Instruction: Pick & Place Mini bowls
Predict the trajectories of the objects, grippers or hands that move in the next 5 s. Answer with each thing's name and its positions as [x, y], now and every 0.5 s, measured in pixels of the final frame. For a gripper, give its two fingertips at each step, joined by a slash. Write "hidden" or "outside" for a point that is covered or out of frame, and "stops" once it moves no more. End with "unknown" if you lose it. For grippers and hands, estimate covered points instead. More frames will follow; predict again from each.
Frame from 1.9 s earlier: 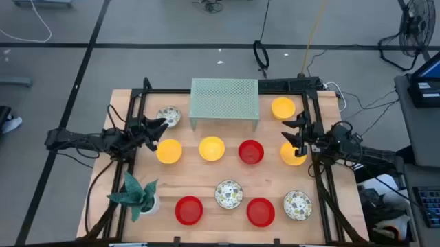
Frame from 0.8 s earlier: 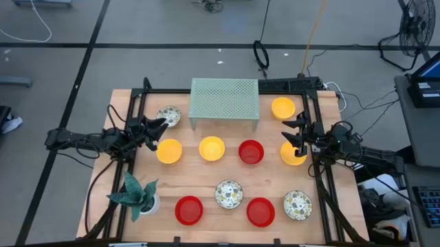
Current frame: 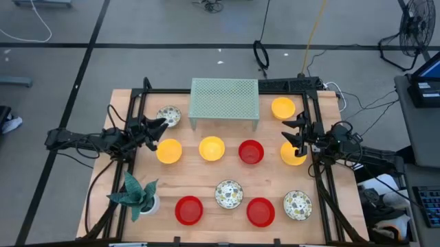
robot's left gripper: [167, 119]/[168, 125] [167, 119]/[168, 125] [167, 119]/[168, 125] [167, 119]/[168, 125] [166, 119]/[168, 124] [165, 117]/[168, 123] [165, 117]/[167, 123] [176, 124]/[178, 131] [182, 121]/[187, 127] [177, 122]/[182, 127] [174, 121]/[179, 126]

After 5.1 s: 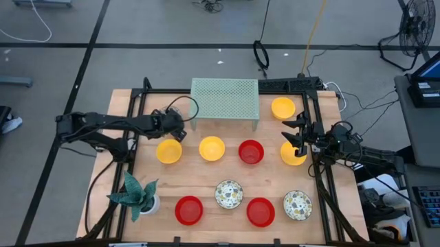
white patterned mini bowl: [168, 117] [168, 117] [168, 118] [174, 88] [207, 86] stops
robot's left gripper: [172, 120]/[178, 125] [176, 123]/[180, 126] [179, 124]/[179, 124] [186, 95]/[187, 96] [216, 97]/[216, 98] [209, 94]/[209, 94] [209, 96]/[209, 97] [210, 94]/[211, 95] [209, 91]/[213, 96] [210, 89]/[214, 95] [225, 122]/[226, 129]

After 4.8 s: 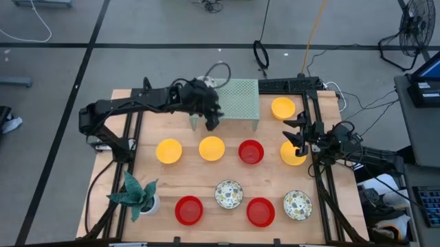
red mini bowl: [251, 152] [251, 152] [251, 152] [251, 152] [251, 152] [251, 151] [254, 150] [251, 149] [247, 124] [250, 97] [249, 85]
robot's left gripper: [222, 110]/[225, 117] [219, 137]/[220, 144] [216, 146]/[216, 154] [215, 148]/[216, 156] [215, 145]/[216, 153] [215, 145]/[216, 153] [215, 145]/[216, 153] [215, 145]/[216, 153] [215, 137]/[216, 144] [217, 129]/[219, 137] [216, 123]/[218, 131]
robot's right gripper: [282, 132]/[282, 124] [289, 129]/[289, 120] [290, 128]/[288, 121] [264, 143]/[263, 135] [252, 169]/[249, 160] [251, 166]/[250, 157] [252, 163]/[252, 156] [246, 163]/[246, 163] [242, 133]/[242, 133] [243, 103]/[243, 103] [239, 92]/[239, 92]

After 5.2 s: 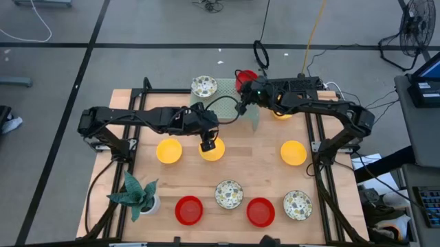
yellow mini bowl: [212, 148] [212, 148] [212, 148] [212, 148] [212, 149] [212, 150] [213, 149] [212, 148] [211, 149] [216, 140] [224, 123]
robot's left gripper: [215, 122]/[217, 130] [215, 122]/[217, 130] [215, 122]/[217, 130] [214, 123]/[216, 130] [214, 126]/[215, 133] [214, 151]/[213, 159] [214, 160]/[213, 167] [210, 157]/[210, 164] [210, 163]/[210, 163] [215, 156]/[215, 157] [226, 128]/[226, 128]
robot's right gripper: [238, 90]/[238, 90] [242, 87]/[243, 87] [241, 88]/[241, 88] [238, 87]/[242, 82] [255, 105]/[258, 99] [261, 128]/[263, 122] [259, 135]/[261, 129] [257, 136]/[258, 130] [257, 136]/[258, 130] [257, 136]/[258, 130] [257, 132]/[259, 126]

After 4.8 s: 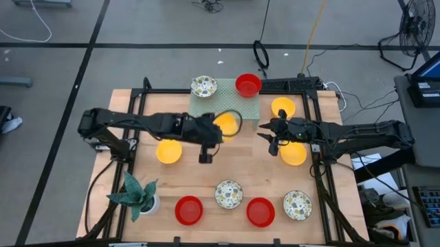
yellow mini bowl: [224, 127] [224, 117] [224, 107] [224, 99] stops
robot's left gripper: [224, 140]/[224, 140] [226, 120]/[226, 120] [225, 115]/[225, 115] [225, 109]/[225, 111] [224, 105]/[225, 111] [222, 108]/[224, 116] [207, 152]/[208, 160] [203, 170]/[202, 178] [183, 160]/[187, 165] [171, 155]/[179, 162] [174, 156]/[180, 162]
robot's right gripper: [257, 132]/[259, 126] [257, 132]/[259, 126] [257, 132]/[259, 126] [257, 132]/[259, 126] [257, 132]/[259, 126] [257, 132]/[259, 126] [257, 132]/[259, 126] [257, 133]/[259, 128] [256, 151]/[254, 145] [260, 151]/[258, 145] [260, 151]/[257, 145]

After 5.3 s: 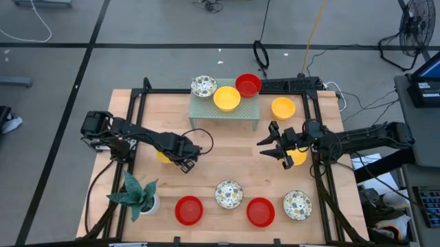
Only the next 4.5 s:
yellow mini bowl: [168, 151] hidden [225, 120] [223, 109] [221, 97] [221, 93] [221, 91] [223, 92] [227, 96] [228, 97]
robot's left gripper: [177, 158]/[178, 159] [195, 163]/[195, 163] [227, 130]/[228, 131] [227, 105]/[227, 106] [226, 106]/[227, 106] [227, 107]/[227, 107] [226, 105]/[226, 105] [224, 100]/[226, 105] [225, 98]/[228, 107] [227, 108]/[231, 119]

